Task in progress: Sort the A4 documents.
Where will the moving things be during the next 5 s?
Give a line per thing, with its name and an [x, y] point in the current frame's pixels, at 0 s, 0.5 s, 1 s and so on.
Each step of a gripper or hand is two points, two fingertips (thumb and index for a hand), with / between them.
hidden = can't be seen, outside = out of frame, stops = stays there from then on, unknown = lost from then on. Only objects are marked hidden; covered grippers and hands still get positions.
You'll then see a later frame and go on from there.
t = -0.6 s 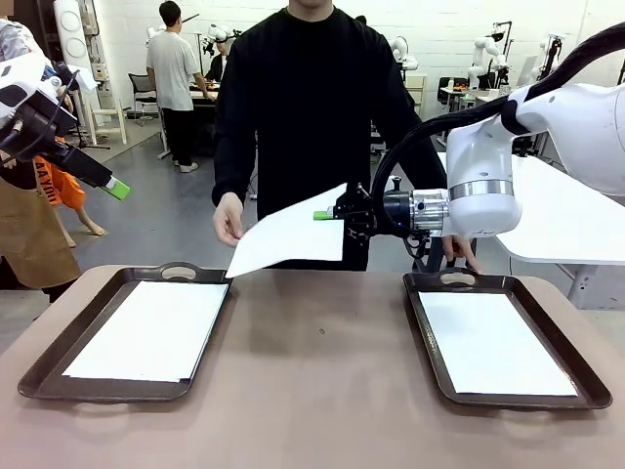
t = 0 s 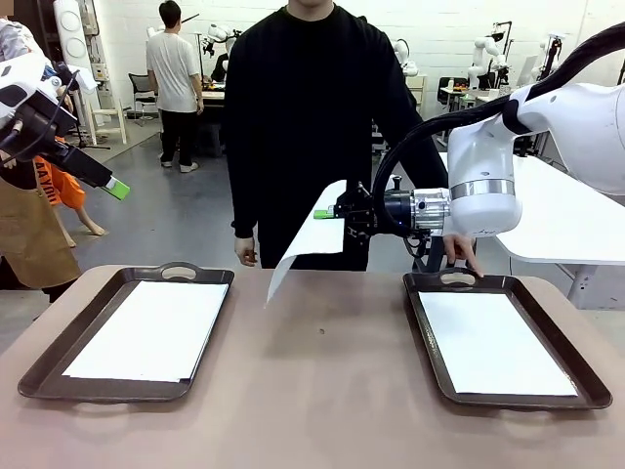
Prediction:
white A4 sheet: [308, 236] [306, 237] [305, 237] [325, 244] [360, 258] [395, 285] [430, 312] [467, 326] [496, 337] [491, 339] [490, 341]
hand on the right: [451, 263]/[482, 276] [452, 263]/[483, 276] [452, 263]/[484, 276] [453, 262]/[484, 276] [453, 262]/[484, 275] [455, 261]/[485, 274] [456, 261]/[485, 274] [457, 260]/[486, 273] [457, 260]/[487, 273] [458, 261]/[487, 273] [434, 259]/[456, 269]
robot's right gripper: [316, 217]/[316, 216] [316, 217]/[316, 216] [316, 217]/[316, 216] [316, 217]/[316, 216] [385, 237]/[385, 237] [423, 260]/[423, 260] [432, 290]/[432, 290] [486, 331]/[486, 331] [518, 323]/[517, 323] [512, 327]/[511, 327] [516, 326]/[507, 323]

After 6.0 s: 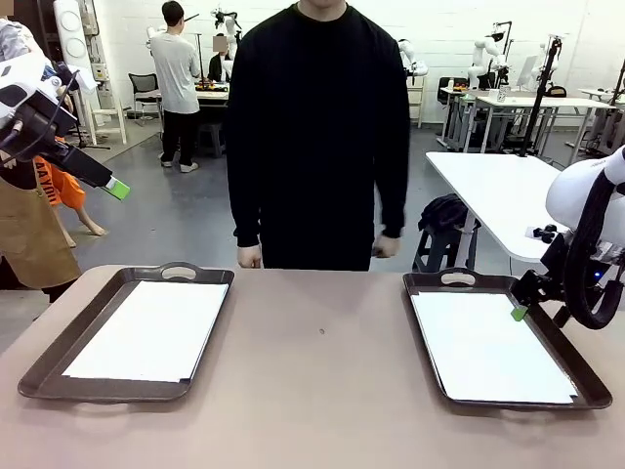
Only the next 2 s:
hand on the left: [258, 267]/[251, 270] [263, 264]/[256, 268] [266, 262]/[260, 267] stops
hand on the right: [373, 254]/[379, 257] [372, 261]/[378, 262] [374, 265]/[379, 266] [380, 265]/[386, 268] [384, 265]/[390, 269]

